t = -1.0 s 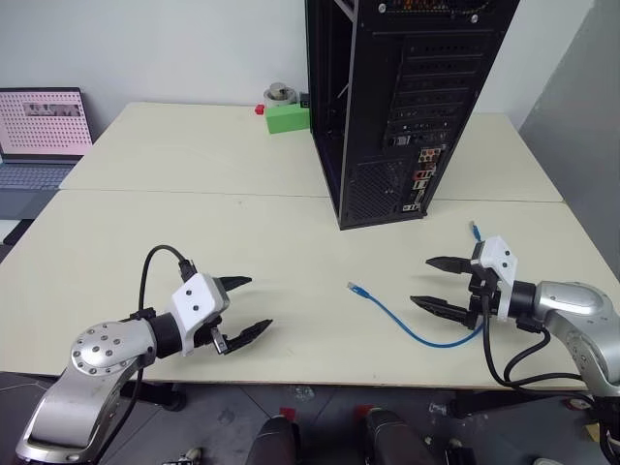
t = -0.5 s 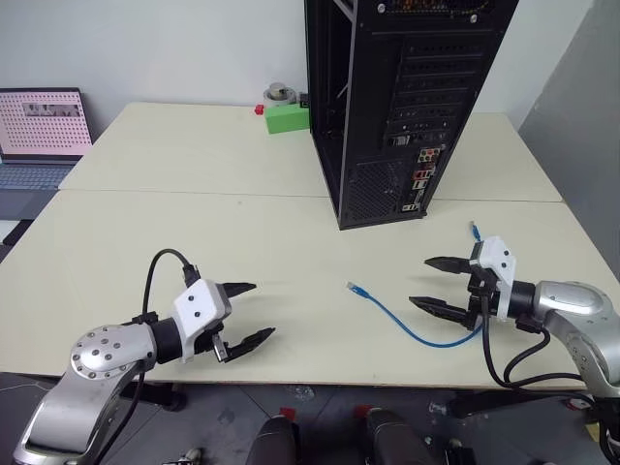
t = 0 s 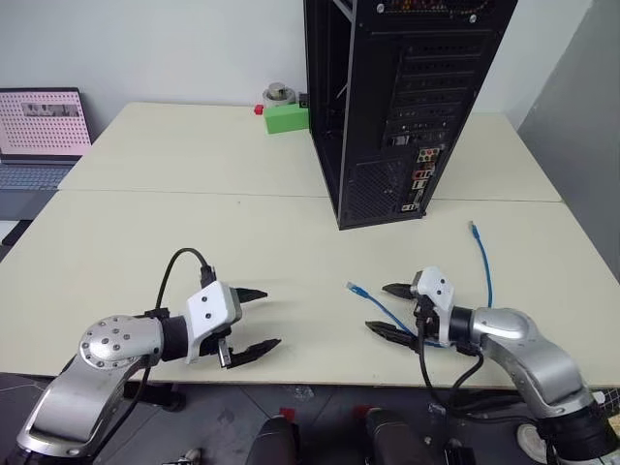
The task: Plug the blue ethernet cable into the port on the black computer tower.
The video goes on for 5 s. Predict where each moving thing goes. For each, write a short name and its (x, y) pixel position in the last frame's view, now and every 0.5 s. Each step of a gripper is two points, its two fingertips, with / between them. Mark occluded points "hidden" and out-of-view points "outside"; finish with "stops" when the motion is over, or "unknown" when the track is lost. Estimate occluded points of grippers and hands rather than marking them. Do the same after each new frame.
blue ethernet cable: (438, 302) (438, 302) (428, 293) (417, 288) (417, 288) (417, 289) (418, 292) (419, 289) (419, 288) (419, 288) (434, 278)
left gripper: (268, 294)/(281, 340) (279, 287)/(291, 333) (302, 276)/(310, 321) (322, 274)/(326, 319) (328, 290)/(328, 307) (325, 293)/(326, 303) (338, 285)/(334, 298) (342, 277)/(336, 290) (341, 274)/(336, 289) (340, 274)/(334, 289) (338, 259)/(346, 282)
right gripper: (382, 288)/(365, 323) (384, 299)/(375, 316) (371, 296)/(369, 303) (360, 294)/(359, 300) (358, 295)/(357, 301) (358, 296)/(356, 308) (374, 276)/(362, 311) (356, 268)/(342, 302) (346, 272)/(335, 295) (341, 279)/(337, 289) (369, 253)/(366, 260)

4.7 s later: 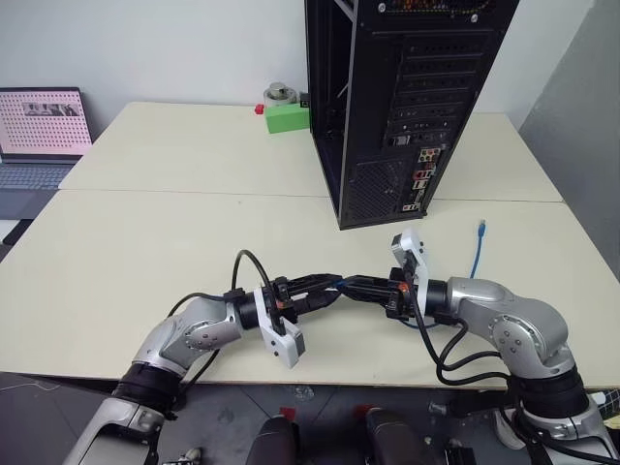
blue ethernet cable: (418, 288) (445, 271) (462, 259) (466, 253) (469, 246) (470, 245) (469, 244) (466, 243) stops
left gripper: (342, 277)/(340, 294) (335, 246)/(350, 275) (335, 223)/(362, 258) (343, 212)/(374, 243) (352, 201)/(387, 228) (352, 202)/(387, 228) (352, 202)/(386, 230) (352, 202)/(386, 230) (352, 202)/(386, 230) (351, 202)/(385, 230) (346, 202)/(381, 228)
right gripper: (340, 280)/(337, 288) (388, 235)/(385, 241) (419, 203)/(415, 209) (423, 191)/(419, 197) (426, 180)/(422, 186) (426, 179)/(422, 185) (424, 178)/(420, 184) (421, 176)/(417, 182) (418, 176)/(414, 182) (414, 176)/(410, 181) (416, 176)/(408, 184)

